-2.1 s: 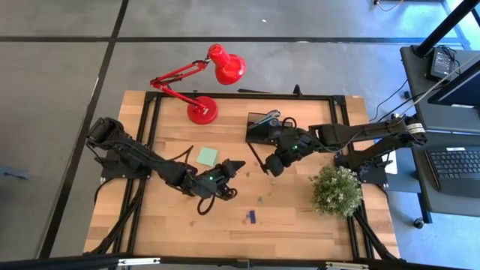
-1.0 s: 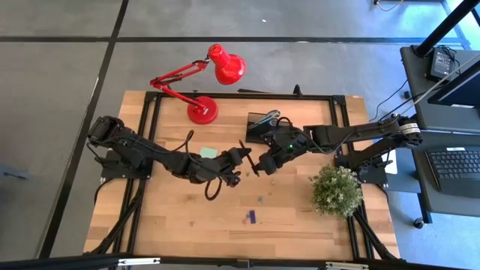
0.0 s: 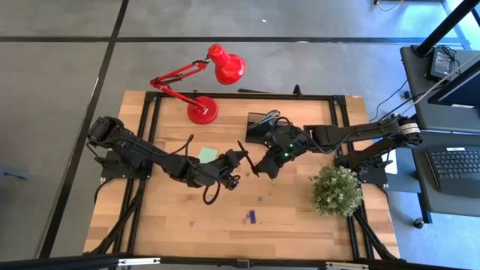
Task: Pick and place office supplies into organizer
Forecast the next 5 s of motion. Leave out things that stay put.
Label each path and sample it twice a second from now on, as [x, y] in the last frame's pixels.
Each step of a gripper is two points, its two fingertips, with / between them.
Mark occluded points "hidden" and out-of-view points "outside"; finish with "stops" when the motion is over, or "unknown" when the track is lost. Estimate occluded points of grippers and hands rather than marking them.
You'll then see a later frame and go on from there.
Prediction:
dark pen: [248, 159] [253, 155] [254, 132] [255, 119] [257, 119] stops
robot's left gripper: [247, 151]/[247, 152] [248, 151]/[247, 152] [257, 132]/[257, 133] [257, 119]/[257, 120] [265, 115]/[265, 116] [262, 120]/[262, 121] [262, 119]/[262, 121] [263, 117]/[263, 122] [260, 128]/[259, 133] [244, 162]/[244, 166] [240, 176]/[239, 181]
robot's right gripper: [253, 173]/[254, 170] [263, 155]/[265, 144] [267, 149]/[270, 136] [270, 154]/[271, 140] [275, 151]/[276, 137] [276, 151]/[276, 137] [276, 151]/[276, 138] [276, 151]/[276, 138] [277, 154]/[278, 141] [277, 158]/[277, 145] [273, 165]/[272, 152]

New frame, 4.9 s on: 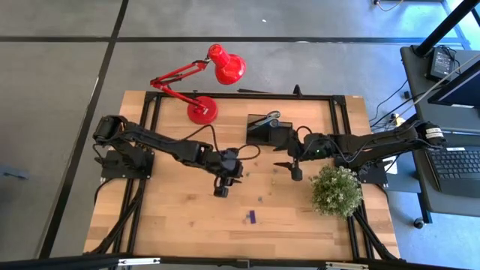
robot's left gripper: [242, 176]/[241, 181] [223, 162]/[224, 166] [223, 157]/[225, 161] [224, 158]/[225, 162] [231, 160]/[233, 166] [231, 162]/[233, 167] [231, 159]/[232, 165] [222, 156]/[225, 160] [218, 154]/[221, 158] [213, 156]/[216, 160] [213, 158]/[216, 162]

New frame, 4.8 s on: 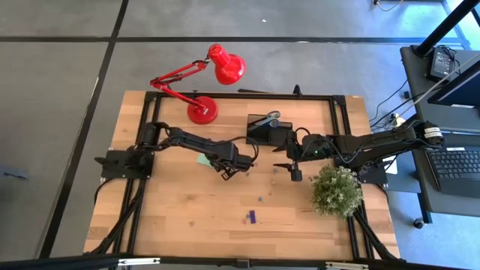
robot's left gripper: [212, 158]/[215, 161] [212, 159]/[215, 163] [211, 159]/[213, 163] [210, 159]/[213, 163] [207, 160]/[210, 164] [207, 158]/[209, 162] [205, 158]/[206, 161] [204, 157]/[204, 157] [205, 150]/[205, 150] [196, 155]/[196, 155] [199, 157]/[199, 157]

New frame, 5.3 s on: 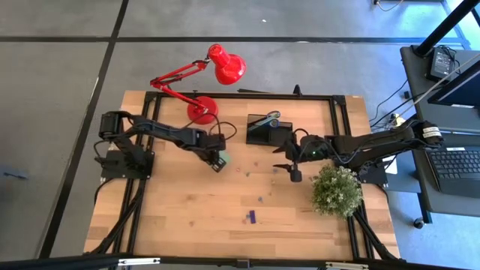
green sticky note pad: [220, 157] [238, 165] stops
robot's left gripper: [215, 161]/[215, 161] [231, 167]/[231, 167] stops
robot's right gripper: [273, 166]/[272, 153] [256, 170]/[253, 157] [251, 170]/[246, 160] [248, 167]/[244, 157] [244, 168]/[240, 157] [243, 170]/[240, 160] [243, 169]/[241, 164] [242, 170]/[240, 166] stops

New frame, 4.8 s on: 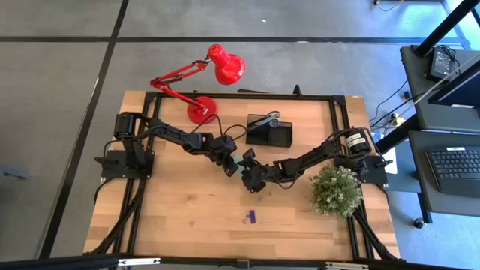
green sticky note pad: [239, 165] [239, 165] [239, 166] [239, 166] [239, 165] [239, 165] [240, 164] [247, 158] [269, 142] [280, 137] [280, 136]
robot's left gripper: [234, 167]/[234, 167] [234, 167]/[234, 167] [235, 166]/[235, 166] [235, 166]/[235, 166] [237, 165]/[237, 165] [237, 163]/[239, 166] [236, 158]/[237, 160] [231, 153]/[232, 155] [229, 145]/[231, 147] stops
robot's right gripper: [240, 172]/[237, 164] [241, 171]/[239, 166] [241, 169]/[240, 167] [241, 169]/[241, 168] [242, 169]/[241, 169] [242, 169]/[242, 169] [242, 168]/[242, 168] [246, 157]/[246, 157] [270, 139]/[270, 139] [281, 134]/[281, 134] [282, 134]/[282, 134]

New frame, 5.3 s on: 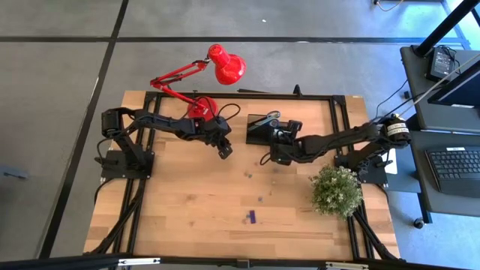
robot's right gripper: [281, 135]/[281, 135] [280, 137]/[280, 136] [279, 135]/[279, 134] [279, 136]/[280, 136] [277, 135]/[279, 129] [275, 151]/[276, 144] [277, 151]/[278, 144] [277, 149]/[278, 142] [279, 147]/[279, 142] [281, 140]/[281, 140] [282, 136]/[282, 136]

